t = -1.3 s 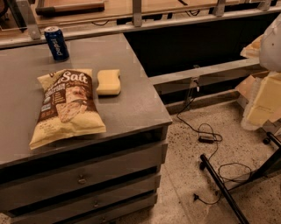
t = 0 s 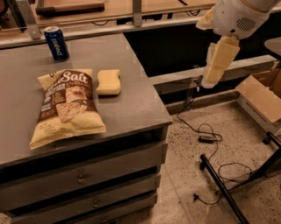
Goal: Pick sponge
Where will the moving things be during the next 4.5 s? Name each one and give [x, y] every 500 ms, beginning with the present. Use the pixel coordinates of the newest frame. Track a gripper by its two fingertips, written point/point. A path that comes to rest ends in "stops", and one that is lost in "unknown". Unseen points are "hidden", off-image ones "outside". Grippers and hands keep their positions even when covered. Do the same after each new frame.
yellow sponge: [108, 82] [108, 82] [108, 82] [108, 82] [108, 82] [109, 82] [109, 83] [110, 84] [110, 84] [124, 65]
robot gripper: [207, 85]/[197, 26] [178, 81]/[169, 28] [150, 77]/[142, 29] [127, 77]/[119, 34] [115, 88]/[108, 48] [111, 97]/[105, 61] [108, 103]/[104, 72] [108, 100]/[104, 75] [108, 98]/[104, 76] [122, 80]/[119, 55]

